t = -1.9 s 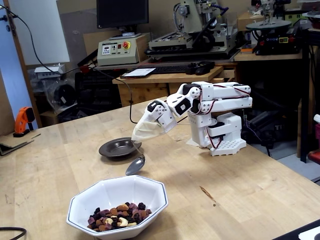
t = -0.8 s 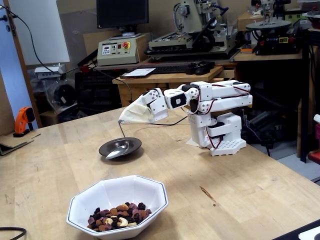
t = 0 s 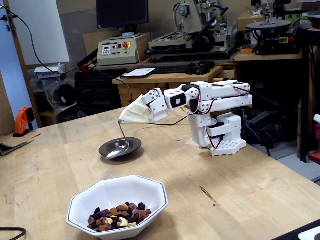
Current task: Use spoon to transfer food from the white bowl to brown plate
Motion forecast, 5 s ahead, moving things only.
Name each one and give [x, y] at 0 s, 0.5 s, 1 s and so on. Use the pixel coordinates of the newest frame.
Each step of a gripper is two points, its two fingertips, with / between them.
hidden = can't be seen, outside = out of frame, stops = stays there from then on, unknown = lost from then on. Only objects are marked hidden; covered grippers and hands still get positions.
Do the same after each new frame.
bent metal spoon: [119, 145] [119, 145] [115, 136] [106, 112] [105, 111] [105, 108] [96, 88] [85, 74] [95, 103] [111, 134] [119, 155]
white taped robot gripper: [119, 119]/[122, 122] [119, 119]/[122, 122] [117, 111]/[118, 115] [115, 87]/[117, 91] [115, 87]/[116, 91] [115, 83]/[116, 87] [108, 63]/[109, 67] [97, 49]/[98, 53] [108, 77]/[109, 81] [123, 107]/[125, 111] [129, 128]/[131, 132]

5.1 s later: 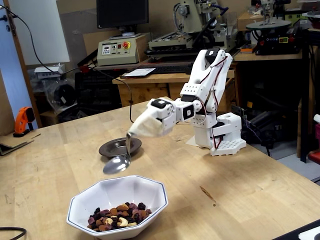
bent metal spoon: [120, 159] [116, 164] [120, 175] [139, 181] [126, 176] [124, 181] [118, 180] [115, 182] [119, 189] [122, 196] [119, 194]
white taped robot gripper: [129, 131]/[131, 136] [126, 136]/[127, 140] [127, 146]/[130, 151] [147, 151]/[150, 155] [135, 143]/[138, 148] [133, 148]/[136, 152] [127, 149]/[130, 153] [124, 152]/[127, 156] [128, 160]/[131, 164] [131, 169]/[135, 172] [131, 169]/[135, 172]

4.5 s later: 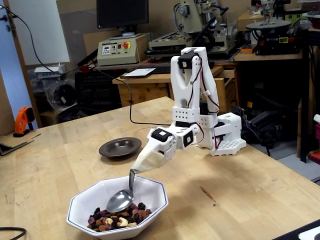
bent metal spoon: [122, 196] [119, 194] [116, 191] [115, 190] [118, 194] [131, 200] [139, 202] [138, 203] [118, 199] [113, 195] [107, 180]
portion of nuts and dried fruit: [131, 209] [131, 209] [131, 209] [132, 209] [132, 209] [138, 211] [141, 213] [138, 212] [114, 207] [108, 203] [100, 188]
white taped robot gripper: [131, 169]/[135, 172] [131, 169]/[135, 172] [131, 169]/[135, 172] [132, 169]/[135, 173] [136, 173]/[139, 177] [149, 177]/[153, 180] [153, 177]/[157, 181] [147, 174]/[151, 177] [125, 166]/[128, 170] [119, 162]/[122, 166] [114, 147]/[117, 151]

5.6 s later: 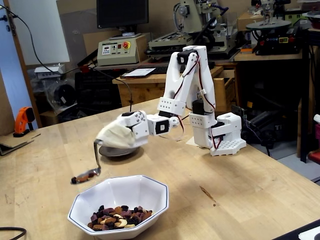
bent metal spoon: [90, 170] [76, 149] [69, 138] [69, 127] [75, 119] [85, 117] [95, 115] [106, 112] [103, 109] [105, 106] [111, 122]
portion of nuts and dried fruit: [83, 178] [70, 157] [63, 145] [64, 132] [71, 123] [81, 121] [91, 119] [102, 116] [101, 112] [103, 109] [109, 126]
white taped robot gripper: [95, 140]/[98, 143] [84, 121]/[86, 125] [76, 113]/[78, 117] [75, 104]/[77, 108] [80, 98]/[81, 102] [90, 96]/[91, 100] [99, 94]/[101, 98] [110, 94]/[111, 97] [110, 89]/[111, 93] [110, 89]/[111, 93] [111, 106]/[113, 109]

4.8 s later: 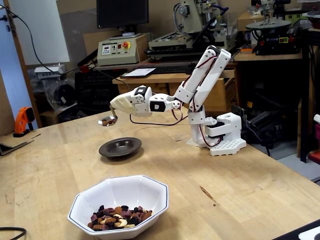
bent metal spoon: [109, 119] [113, 127] [114, 125] [115, 125] [115, 123] [114, 122] [111, 125] [111, 128] [96, 115] [83, 106] [77, 113]
portion of nuts and dried fruit: [107, 122] [111, 130] [110, 136] [116, 141] [119, 145] [120, 149] stops
white taped robot gripper: [110, 103]/[112, 106] [112, 112]/[114, 115] [113, 112]/[114, 115] [113, 112]/[114, 115] [113, 113]/[114, 116] [111, 114]/[113, 117] [110, 116]/[112, 119] [110, 117]/[112, 120] [99, 100]/[101, 103] [89, 87]/[90, 91] [81, 91]/[83, 95]

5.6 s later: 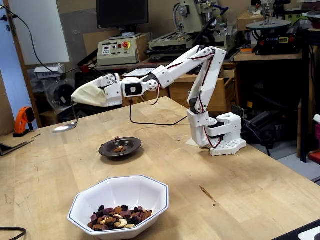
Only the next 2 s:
bent metal spoon: [69, 123] [90, 124] [104, 120] [111, 121] [111, 118]
white taped robot gripper: [71, 97]/[74, 101] [91, 97]/[93, 101] [105, 93]/[107, 98] [113, 95]/[115, 99] [115, 92]/[118, 96]

